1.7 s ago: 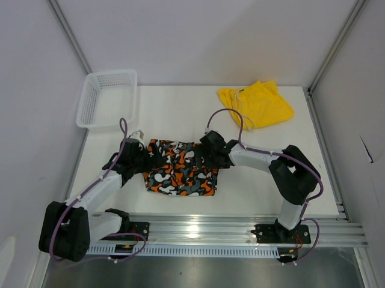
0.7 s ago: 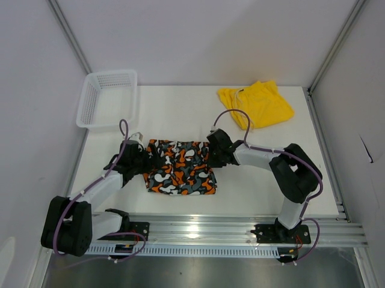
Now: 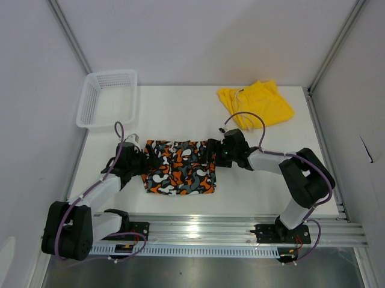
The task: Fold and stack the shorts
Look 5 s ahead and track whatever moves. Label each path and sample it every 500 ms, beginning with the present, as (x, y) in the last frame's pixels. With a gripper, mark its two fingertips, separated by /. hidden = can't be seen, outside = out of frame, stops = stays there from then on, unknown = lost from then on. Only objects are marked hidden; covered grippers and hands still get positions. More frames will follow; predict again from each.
orange camouflage shorts: (179, 167) (177, 167) (177, 167) (180, 167) (182, 167) (183, 167) (184, 167) (185, 168) (187, 163) (200, 138) (228, 109)
robot's left gripper: (145, 168)/(161, 162) (145, 169)/(162, 163) (145, 169)/(162, 163) (146, 166)/(161, 161) (141, 167)/(157, 161) (150, 163)/(164, 157) (154, 165)/(167, 160) (158, 168)/(170, 164) (166, 166)/(166, 166) (179, 141)/(179, 141) (212, 112)/(212, 112)
robot's right gripper: (200, 161)/(214, 164) (195, 162)/(208, 164) (198, 165)/(200, 165) (204, 165)/(204, 165) (206, 164)/(206, 164) (206, 164)/(206, 164) (206, 164)/(206, 164) (206, 164)/(206, 164) (204, 161)/(204, 161) (209, 130)/(209, 130) (234, 100)/(234, 100)

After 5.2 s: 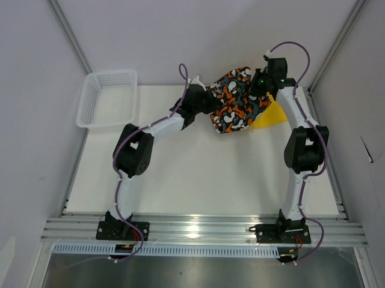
orange camouflage shorts: (238, 101) (244, 101) (251, 101) (257, 101) (257, 102) (255, 102) (252, 101) (254, 101) (255, 104) (256, 108) (253, 108)
robot's left gripper: (222, 104)/(222, 104) (243, 94)/(243, 94) (245, 96)/(245, 96) (243, 102)/(246, 100) (225, 106)/(237, 98) (209, 87)/(222, 81) (215, 91)/(227, 85) (222, 106)/(231, 97) (229, 103)/(235, 94) (230, 110)/(237, 102) (229, 101)/(237, 95)
robot's right gripper: (245, 92)/(245, 92) (267, 84)/(267, 84) (271, 84)/(271, 84) (268, 89)/(272, 92) (272, 86)/(282, 96) (261, 78)/(261, 78) (250, 94)/(250, 94) (249, 88)/(249, 89) (240, 106)/(240, 109) (240, 112)/(241, 115) (241, 101)/(242, 105)

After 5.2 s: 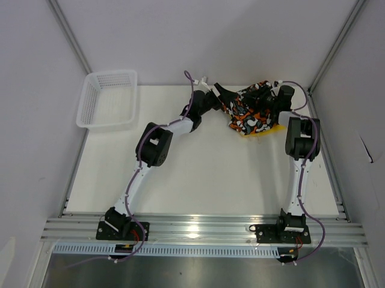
orange camouflage shorts: (253, 109) (253, 107) (257, 104) stops
robot's left gripper: (229, 100)/(237, 95) (229, 100)/(237, 94) (229, 101)/(238, 96) (229, 105)/(240, 101) (229, 103)/(240, 100) (229, 103)/(240, 99) (229, 103)/(240, 99) (229, 103)/(240, 99) (229, 103)/(240, 99) (222, 96)/(233, 91) (196, 82)/(211, 80)
robot's right gripper: (242, 95)/(243, 100) (251, 95)/(251, 101) (256, 87)/(256, 94) (261, 81)/(264, 88) (264, 75)/(271, 79) (258, 88)/(265, 91) (261, 90)/(261, 90) (265, 84)/(265, 84) (264, 85)/(268, 88) (266, 74)/(277, 82) (272, 75)/(286, 82)

